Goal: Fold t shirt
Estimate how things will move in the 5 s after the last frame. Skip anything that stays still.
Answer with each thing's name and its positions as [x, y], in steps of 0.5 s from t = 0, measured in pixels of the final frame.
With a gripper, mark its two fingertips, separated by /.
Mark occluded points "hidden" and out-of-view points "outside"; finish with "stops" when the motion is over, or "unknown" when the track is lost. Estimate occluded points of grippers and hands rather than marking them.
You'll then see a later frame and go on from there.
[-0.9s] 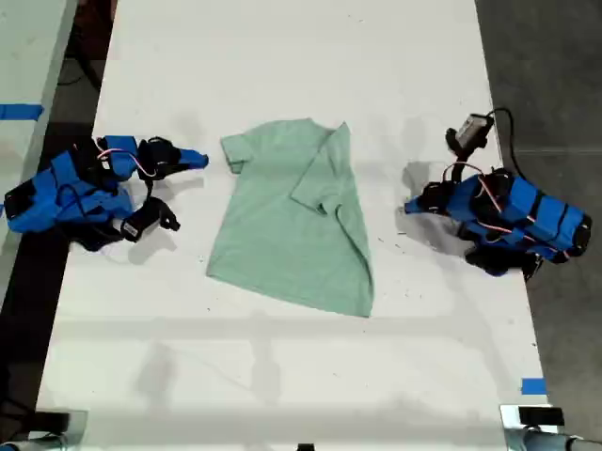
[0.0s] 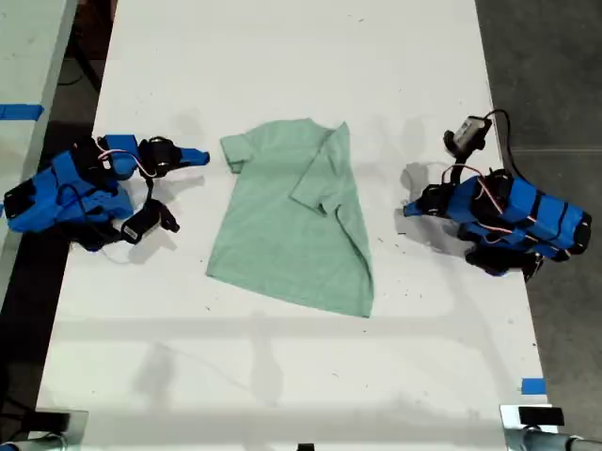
robot's left gripper: [208, 155]/[208, 155] [220, 121]/[237, 123] [237, 134]/[239, 134] [268, 118]/[268, 118] [301, 152]/[312, 159] [228, 61]/[229, 61] [199, 134]/[199, 134] [205, 146]/[205, 146] [205, 147]/[205, 147] [207, 151]/[207, 151] [207, 151]/[207, 151]

